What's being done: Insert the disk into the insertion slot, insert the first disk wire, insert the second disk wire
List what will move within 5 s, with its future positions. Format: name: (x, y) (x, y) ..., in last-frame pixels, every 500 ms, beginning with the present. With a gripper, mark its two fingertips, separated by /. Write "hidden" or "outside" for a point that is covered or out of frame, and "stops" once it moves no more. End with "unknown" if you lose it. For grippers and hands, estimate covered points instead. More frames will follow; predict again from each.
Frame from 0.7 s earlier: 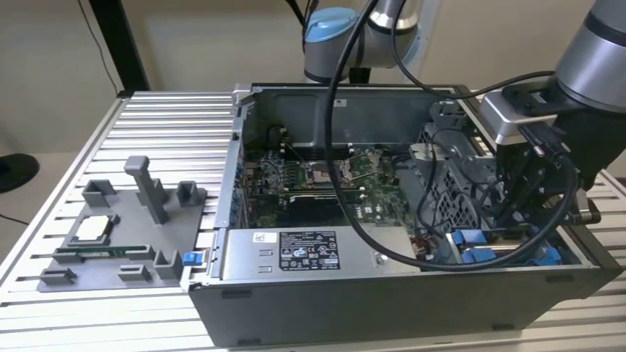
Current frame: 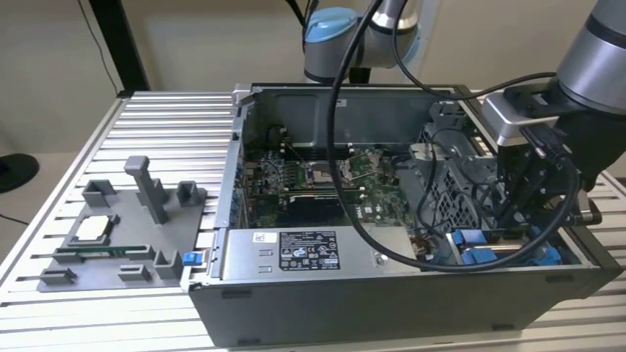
gripper: (505, 220)/(505, 220) (505, 220)/(505, 220) (505, 221)/(505, 221) (505, 222)/(505, 222) (504, 223)/(504, 223) (504, 224)/(504, 224) (503, 225)/(503, 225) (501, 228)/(501, 228) (497, 220)/(507, 235) (493, 187)/(533, 245) (501, 174)/(544, 233)

